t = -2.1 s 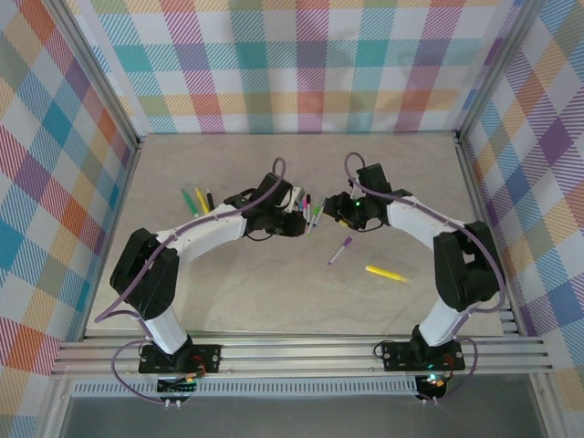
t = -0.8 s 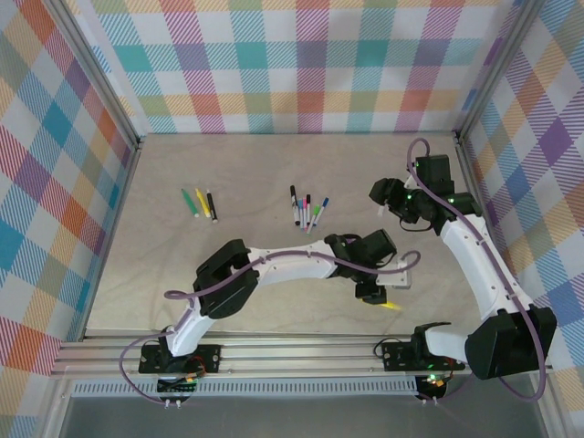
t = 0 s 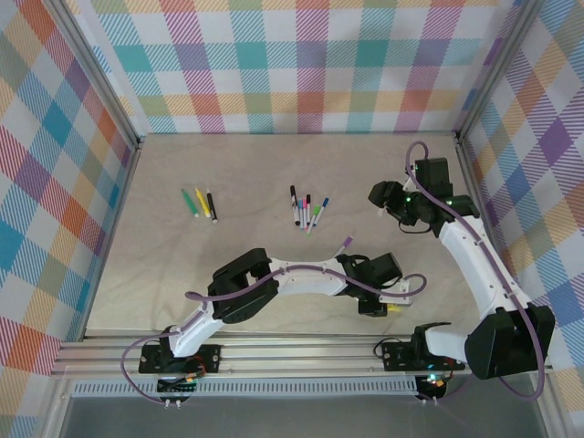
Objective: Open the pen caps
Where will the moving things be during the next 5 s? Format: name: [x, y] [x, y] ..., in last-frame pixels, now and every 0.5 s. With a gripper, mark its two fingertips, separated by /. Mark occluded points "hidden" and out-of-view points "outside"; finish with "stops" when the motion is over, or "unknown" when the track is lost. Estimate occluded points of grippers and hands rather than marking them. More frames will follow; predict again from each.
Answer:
yellow highlighter: [378, 306] [376, 302] [336, 288] [308, 273] [288, 272] [277, 264] [279, 258] [280, 254] [283, 254] [282, 253] [283, 261]
robot's left gripper: [382, 300]/[382, 311] [381, 298]/[381, 303] [338, 285]/[340, 287] [310, 268]/[312, 269] [296, 269]/[298, 270] [278, 258]/[279, 258] [281, 253]/[282, 253] [283, 247]/[284, 248] [286, 248]/[286, 248] stops
robot's right gripper: [373, 196]/[388, 206] [372, 195]/[387, 205] [371, 194]/[385, 204] [366, 204]/[379, 214] [363, 206]/[375, 215] [327, 224]/[339, 231] [300, 226]/[311, 233] [291, 231]/[302, 238] [284, 233]/[294, 239] [287, 234]/[288, 234] [285, 230]/[287, 231]

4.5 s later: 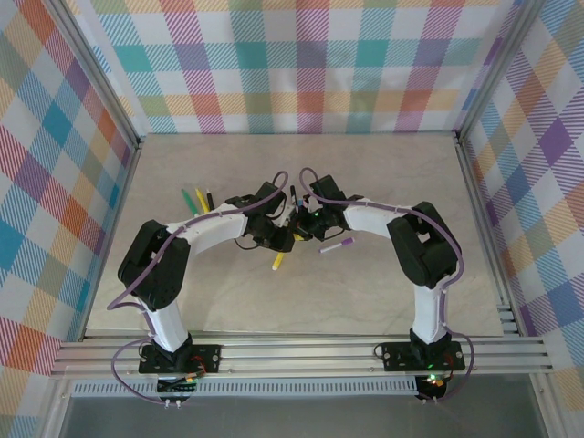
yellow highlighter: [282, 253] [283, 261] [284, 269] [269, 235] [233, 208] [224, 205] stops
robot's left gripper: [283, 245]/[289, 247] [281, 249]/[288, 251] [286, 263]/[288, 264] [275, 224]/[277, 224] [232, 208]/[234, 209] [221, 205]/[226, 205] [219, 203]/[228, 203] [222, 192]/[232, 192] [261, 191]/[274, 191] [288, 206]/[300, 205] [287, 210]/[297, 210]
robot's right gripper: [287, 234]/[288, 235] [285, 230]/[287, 231] [297, 205]/[299, 206] [338, 181]/[339, 183] [371, 196]/[373, 197] [379, 206]/[381, 207] [379, 212]/[385, 214] [379, 212]/[388, 214] [369, 205]/[384, 208] [364, 210]/[377, 214] [362, 210]/[375, 213]

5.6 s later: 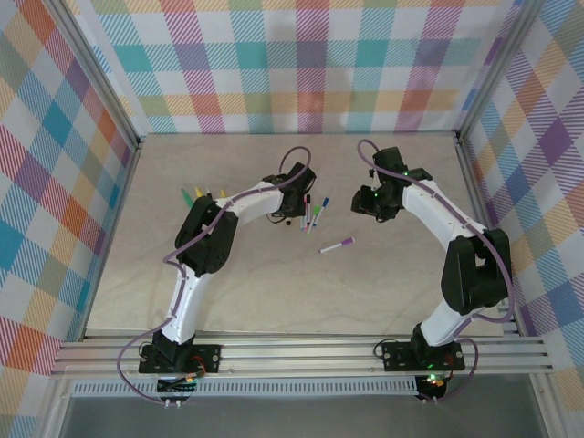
black and white marker: [288, 205] [276, 206] [295, 210] [306, 216] [308, 219] [309, 221] [293, 218] [273, 214] [253, 210] [244, 209] [238, 210]
black marker cap: hidden [277, 192] [301, 196] [312, 201] hidden hidden hidden hidden [373, 190] [374, 197] [376, 207]
robot's left gripper: [286, 210]/[289, 210] [276, 213]/[278, 213] [298, 214]/[300, 213] [307, 220]/[309, 220] [306, 223]/[312, 223] [308, 226]/[309, 226] [308, 218]/[309, 219] [302, 256]/[303, 256] [252, 221]/[253, 220] [235, 213]/[237, 213] [230, 212]/[239, 211]
robot's right gripper: [356, 209]/[368, 213] [331, 204]/[342, 210] [309, 196]/[319, 205] [307, 198]/[313, 205] [307, 200]/[308, 201] [308, 202]/[309, 204] [312, 191]/[314, 193] [359, 160]/[361, 162] [367, 184]/[370, 186] [374, 200]/[377, 201] [372, 211]/[375, 212]

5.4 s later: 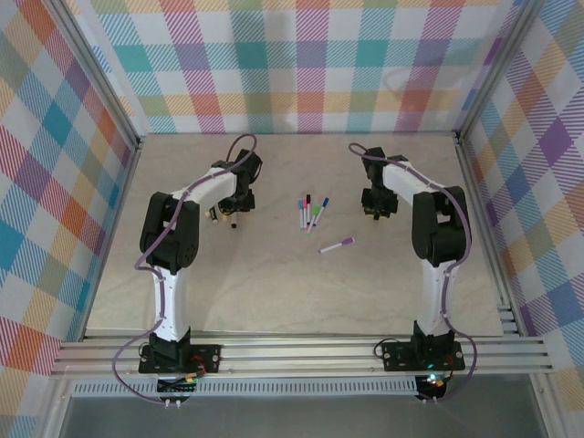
light blue and white pen: [301, 214] [301, 214] [301, 214] [301, 214] [301, 214] [301, 214] [299, 214] [292, 214] [288, 213] [284, 213] [279, 214]
robot's left gripper: [230, 209]/[239, 208] [245, 200]/[254, 200] [276, 201]/[292, 199] [292, 203]/[304, 202] [290, 204]/[301, 204] [291, 204]/[302, 204] [290, 205]/[300, 205] [287, 202]/[293, 203] [286, 200]/[293, 201] [277, 212]/[285, 213] [278, 219]/[280, 220]
robot's right gripper: [374, 215]/[380, 216] [375, 215]/[384, 215] [350, 207]/[361, 208] [351, 210]/[360, 211] [351, 211]/[359, 212] [351, 211]/[359, 213] [350, 211]/[358, 213] [349, 212]/[357, 214] [349, 213]/[356, 214] stops

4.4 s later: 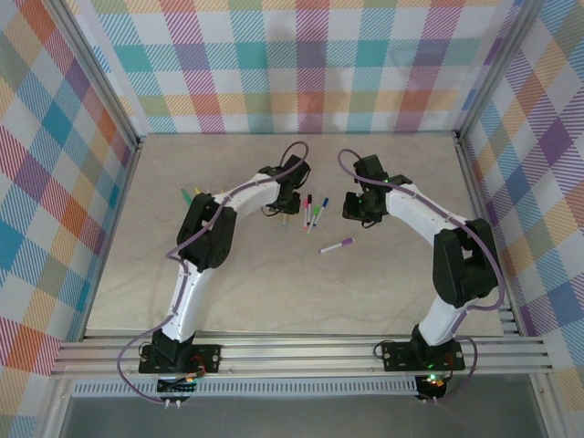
light blue and white pen: [286, 213] [278, 214] [284, 216] [296, 216] [300, 219] [301, 221] [302, 222] [304, 217] [311, 198] [327, 192] [316, 200]
robot's left gripper: [279, 207]/[287, 208] [277, 219]/[281, 220] [283, 223]/[283, 223] [296, 222]/[296, 222] [299, 226]/[299, 226] [302, 228]/[302, 228] [299, 228]/[307, 229] [303, 231]/[303, 231] [314, 255]/[314, 255] [286, 242]/[298, 243] [299, 223]/[311, 224]
robot's right gripper: [348, 214]/[354, 215] [345, 215]/[352, 216] [337, 214]/[344, 216] [312, 207]/[321, 212] [299, 204]/[308, 210] [302, 210]/[303, 211] [300, 208]/[302, 209] [301, 210]/[302, 211] [320, 171]/[321, 172] [330, 184]/[331, 186] [305, 194]/[306, 195]

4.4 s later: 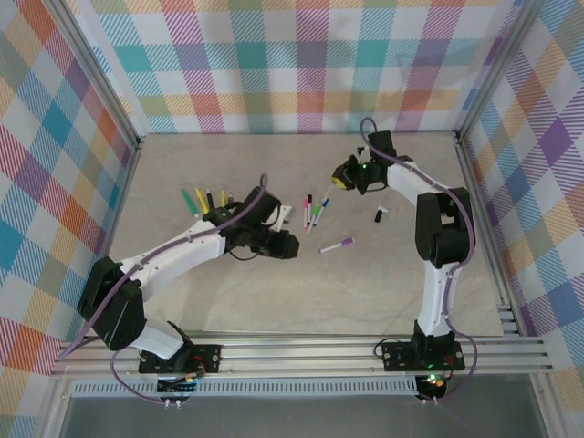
light blue and white pen: [329, 191] [319, 198] [308, 205] [303, 228] [291, 243] [269, 225] hidden hidden hidden [235, 217] hidden
light blue pen cap: hidden hidden hidden hidden [312, 165] [337, 185] [356, 202] [364, 215] [367, 219] stops
robot's left gripper: [290, 252]/[297, 253] [298, 224]/[311, 226] [302, 225]/[305, 226] [302, 227]/[304, 227] [290, 261]/[291, 261] [262, 226]/[263, 226] [250, 222]/[252, 222] [240, 221]/[244, 221] [238, 218]/[246, 218] [270, 201]/[281, 201] [290, 207]/[300, 207]
robot's right gripper: [333, 178]/[334, 180] [309, 192]/[310, 193] [300, 199]/[301, 200] [299, 198]/[300, 199] [330, 136]/[331, 138] [336, 183]/[338, 184] [355, 199]/[357, 200] [362, 213]/[366, 214] [366, 217]/[373, 218] [342, 200]/[351, 204] [339, 207]/[347, 211]

